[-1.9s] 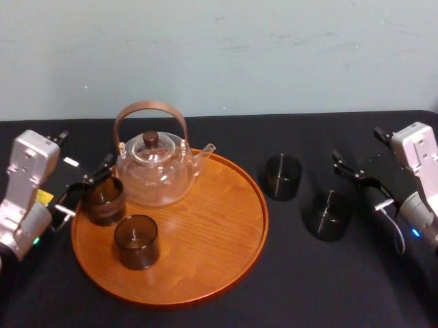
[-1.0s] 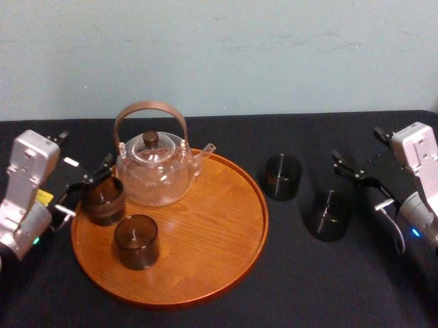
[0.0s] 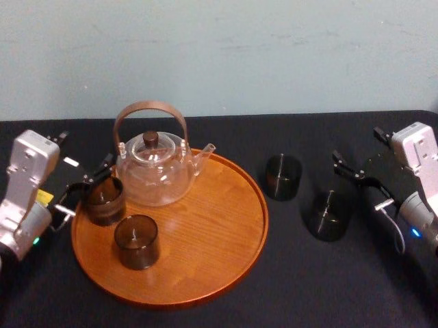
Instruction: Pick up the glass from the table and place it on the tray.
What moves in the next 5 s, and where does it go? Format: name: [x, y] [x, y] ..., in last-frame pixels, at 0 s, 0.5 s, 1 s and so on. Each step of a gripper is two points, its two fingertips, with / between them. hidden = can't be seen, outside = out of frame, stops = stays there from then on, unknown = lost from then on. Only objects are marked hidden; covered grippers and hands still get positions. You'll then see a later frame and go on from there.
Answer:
robot's right gripper: [337, 150]/[376, 130] [337, 153]/[375, 133] [349, 175]/[385, 154] [352, 210]/[385, 185] [348, 228]/[378, 201] [334, 228]/[363, 201] [325, 228]/[353, 202] [317, 223]/[345, 197] [314, 219]/[342, 194] stops

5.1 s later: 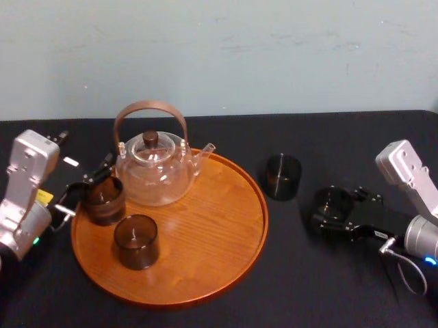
smoky glass cup: [331, 212] [299, 212] [267, 211] [235, 211] [221, 231] [215, 243] [216, 248] [213, 251] stops
robot's right gripper: [317, 215]/[342, 192] [307, 199]/[333, 174] [263, 204]/[284, 174] [219, 224]/[238, 190] [202, 245]/[219, 211] [201, 254]/[218, 221] [201, 257]/[218, 225] [201, 258]/[219, 224] [201, 259]/[220, 223] [212, 259]/[231, 223] [257, 259]/[275, 223]

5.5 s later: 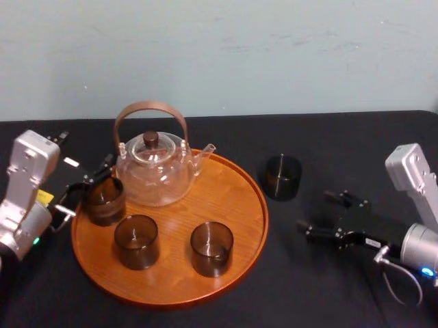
smoky glass cup: [283, 177] [283, 177] [283, 177] [283, 177] [283, 177] [283, 177] [282, 177] [282, 177] [281, 177] [274, 171] [261, 163]
robot's right gripper: [299, 220]/[326, 195] [310, 200]/[340, 181] [299, 193]/[329, 174] [288, 188]/[318, 169] [277, 182]/[306, 163] [270, 176]/[299, 157] [265, 177]/[293, 158] [267, 179]/[295, 161] [268, 178]/[294, 162] [272, 173]/[298, 156] [246, 167]/[270, 144]

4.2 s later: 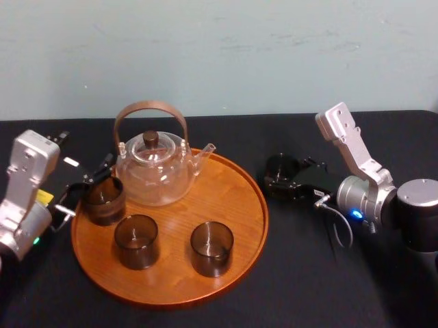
smoky glass cup: [281, 176] [268, 168] [256, 167] [246, 177] [241, 182] [237, 187] [235, 191] [235, 193] stops
robot's right gripper: [268, 178]/[293, 162] [262, 165]/[286, 145] [244, 171]/[267, 146] [231, 184]/[253, 158] [227, 188]/[248, 162] [224, 193]/[244, 167] [221, 197]/[241, 172] [221, 199]/[241, 174] stops

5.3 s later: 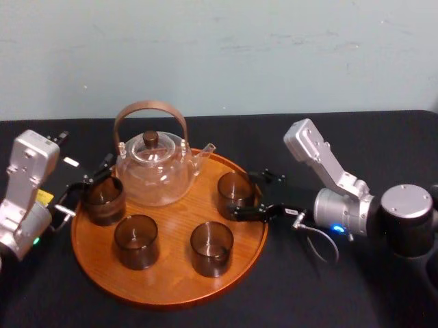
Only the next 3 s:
robot's right gripper: [227, 203]/[249, 176] [254, 207]/[277, 178] [283, 183]/[310, 157] [325, 147]/[362, 133] [328, 159]/[366, 149] stops

